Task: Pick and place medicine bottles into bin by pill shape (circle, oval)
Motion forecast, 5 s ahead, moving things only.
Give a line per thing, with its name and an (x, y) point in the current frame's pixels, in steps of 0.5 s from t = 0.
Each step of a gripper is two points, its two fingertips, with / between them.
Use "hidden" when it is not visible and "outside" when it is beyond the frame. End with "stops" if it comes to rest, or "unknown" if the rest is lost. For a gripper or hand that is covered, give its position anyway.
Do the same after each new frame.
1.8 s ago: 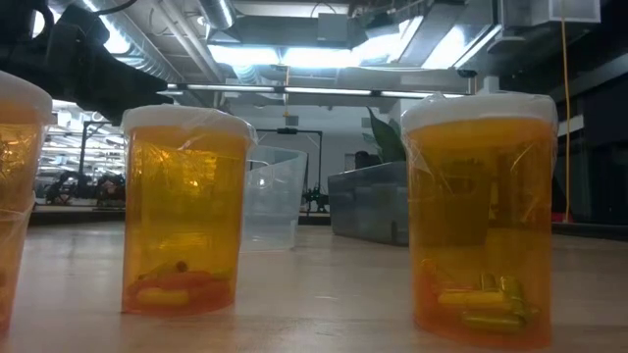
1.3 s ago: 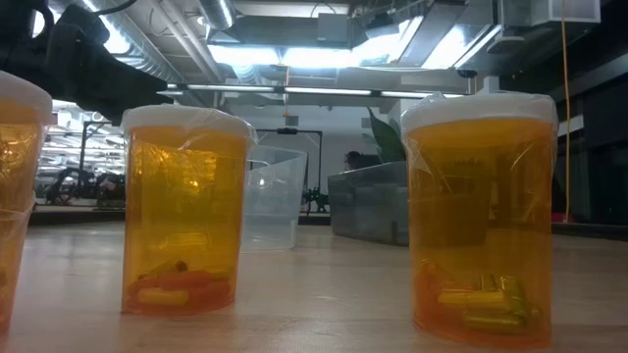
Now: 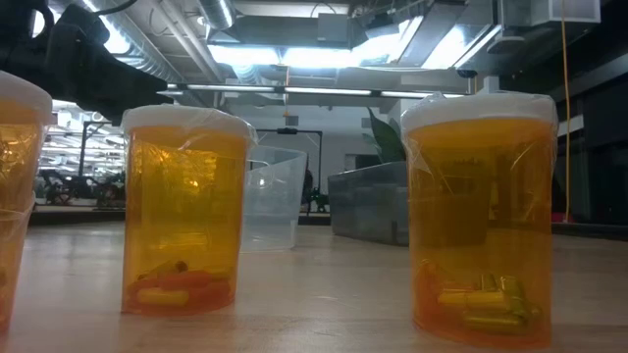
white medicine bottle: hidden hidden (575, 99) (487, 121) (458, 134) (428, 167) (403, 193) (398, 200) (396, 202) stops
robot's right gripper: outside outside outside (475, 110)/(482, 110) (440, 115)/(447, 118) (428, 158)/(435, 158) (421, 182)/(430, 181) (421, 182)/(430, 181) (422, 183)/(431, 182) (420, 184)/(429, 183) (417, 187)/(428, 186)

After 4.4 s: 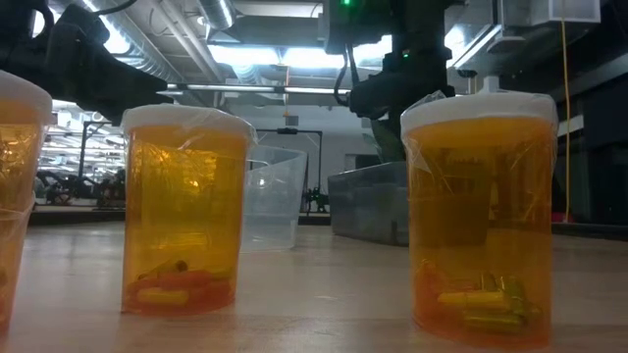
robot's left gripper: (173, 101)/(168, 87) (173, 101)/(168, 87) (173, 101)/(168, 87) (173, 101)/(168, 87) (174, 98)/(168, 79) (173, 98)/(169, 78) (173, 98)/(169, 79) (174, 98)/(169, 78) (175, 87)/(169, 65) (166, 68)/(133, 41) (6, 48)/outside
robot's right gripper: (419, 184)/(429, 183) (418, 187)/(428, 186) (415, 187)/(430, 186) (412, 137)/(426, 140) (504, 44)/(496, 58) (540, 39)/(531, 43) (516, 68)/(502, 88) (505, 99)/(496, 106) (508, 92)/(504, 94) stops

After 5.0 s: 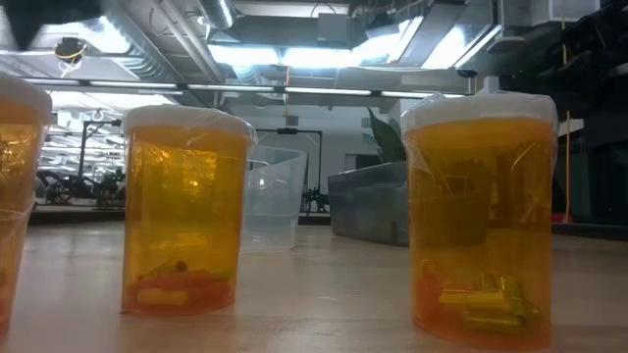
amber pill bottle: hidden hidden hidden hidden hidden (100, 48) (223, 140) (213, 196) (216, 204) stops
robot's left gripper: (6, 48)/outside outside outside outside outside (170, 64)/(170, 48) (218, 145)/(222, 138) (210, 182)/(214, 178) (214, 183)/(220, 177) (236, 125)/(245, 109) (124, 30)/outside

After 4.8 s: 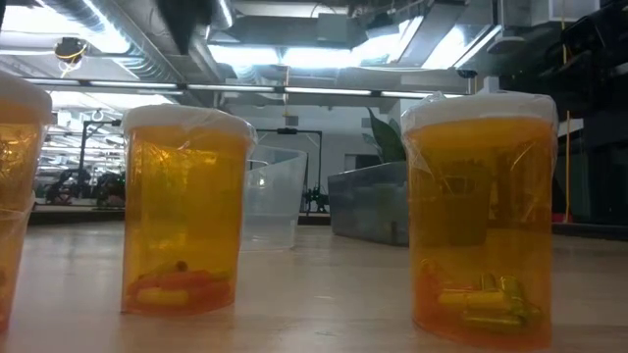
amber pill bottle: (0, 203) (0, 203) (0, 203) (4, 202) (50, 102) (95, 2) (217, 79) (223, 178) (229, 201) stops
robot's left gripper: (181, 53)/(174, 15) outside outside (3, 230)/outside (16, 222)/outside (133, 11)/outside (234, 90)/(229, 82) (234, 192)/(230, 191) (245, 200)/(243, 198) (255, 130)/(256, 116) (179, 18)/outside

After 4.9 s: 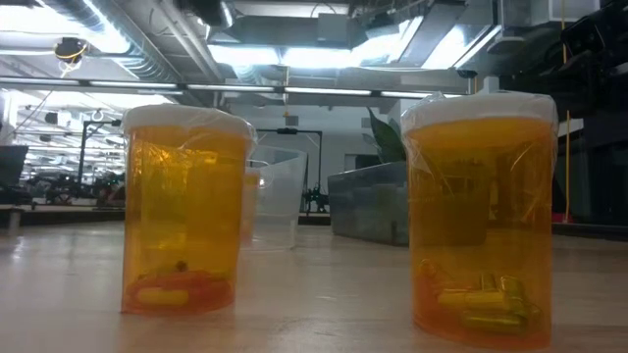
amber pill bottle: (184, 209) (184, 209) (184, 209) (205, 209) (202, 209) (195, 194) (188, 179) (182, 165) (180, 192) (179, 207) (179, 207)
robot's left gripper: (215, 24)/outside (50, 126)/outside (168, 236)/(102, 256) (228, 218)/(193, 223) (229, 213)/(208, 215) outside (174, 108)/(170, 100) (189, 168)/(190, 166) (183, 184)/(184, 183) (192, 172)/(196, 168) (261, 51)/(264, 13)

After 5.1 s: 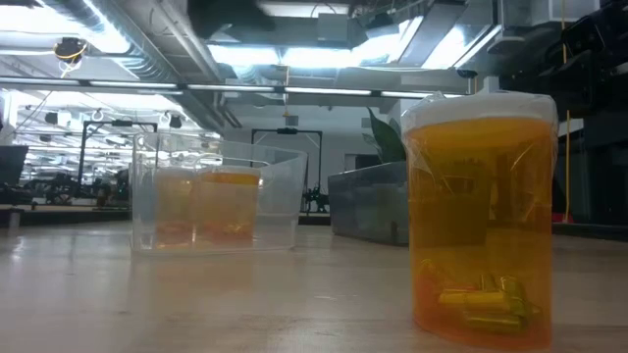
amber pill bottle: (481, 221) (481, 221) (481, 221) (481, 221) (505, 220) (514, 220) (413, 123) (248, 45) (182, 158) (182, 191) (163, 204)
robot's left gripper: (275, 26)/outside (336, 18)/outside (348, 116)/(351, 88) (375, 222)/(391, 239) (461, 182)/(513, 165) (498, 194)/(575, 186) (425, 76)/(438, 40) (234, 22)/(221, 1) (197, 146)/(193, 142) (195, 178)/(190, 175) (204, 180)/(193, 177)

